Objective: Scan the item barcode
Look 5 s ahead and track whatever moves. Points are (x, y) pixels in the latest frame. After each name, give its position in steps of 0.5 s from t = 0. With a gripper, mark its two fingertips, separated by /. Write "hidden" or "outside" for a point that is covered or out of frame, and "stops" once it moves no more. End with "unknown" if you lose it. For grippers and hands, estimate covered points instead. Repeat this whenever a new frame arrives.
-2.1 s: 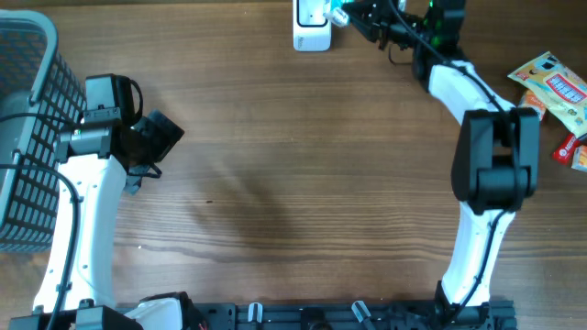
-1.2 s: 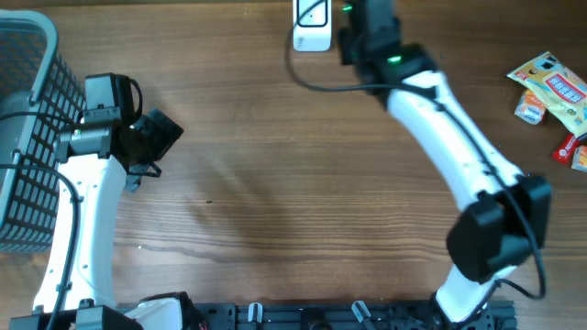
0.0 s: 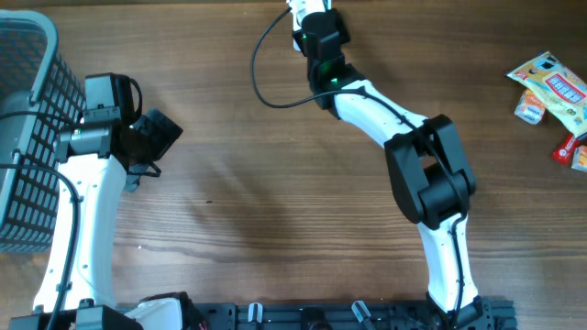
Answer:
robot's right gripper: (321, 5)/(323, 4) (310, 22)/(311, 20) (320, 5)/(321, 4) outside (523, 57)/(525, 57) (571, 87)/outside (523, 67)/(573, 64) (488, 8)/(535, 21) (458, 105)/(498, 130) (458, 145)/(503, 165) (462, 139)/(499, 174)

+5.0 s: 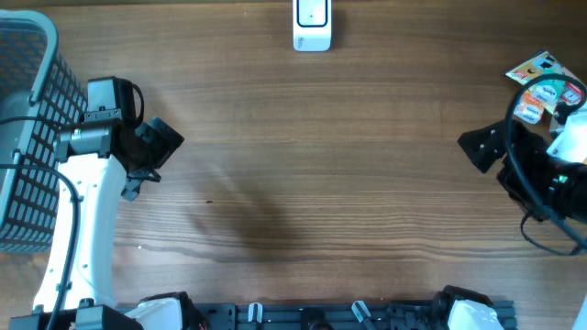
robot's right gripper: (462, 138)/(499, 173) (456, 144)/(495, 177) (431, 171)/(479, 163) (401, 196)/(445, 175) (391, 200)/(437, 171) (383, 193)/(427, 165) (389, 186)/(435, 162) (388, 184)/(434, 160) (390, 183)/(436, 164) stops

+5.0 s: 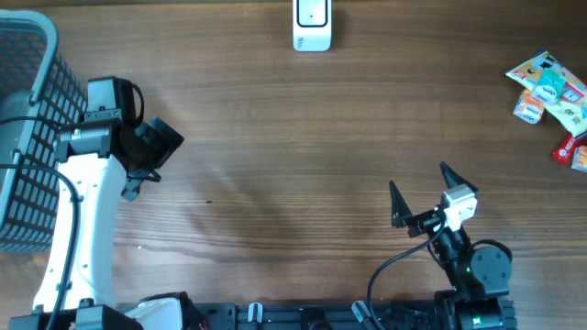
robot's left gripper: (140, 181)/(172, 145) (140, 181)/(172, 145) (140, 181)/(172, 145) (140, 181)/(172, 145) (138, 182)/(171, 146) (169, 177)/(211, 170) (168, 178)/(214, 184) (164, 168)/(212, 178) (167, 166)/(214, 177) (162, 174)/(207, 176) (159, 175)/(204, 175)

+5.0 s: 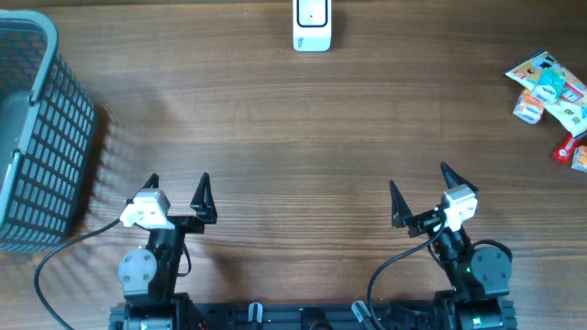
robot's right gripper: (392, 181)/(440, 164) (392, 181)/(440, 164) (392, 181)/(440, 164) (392, 181)/(440, 164) (393, 181)/(440, 164) (399, 177)/(448, 164) (404, 175)/(452, 163) stops

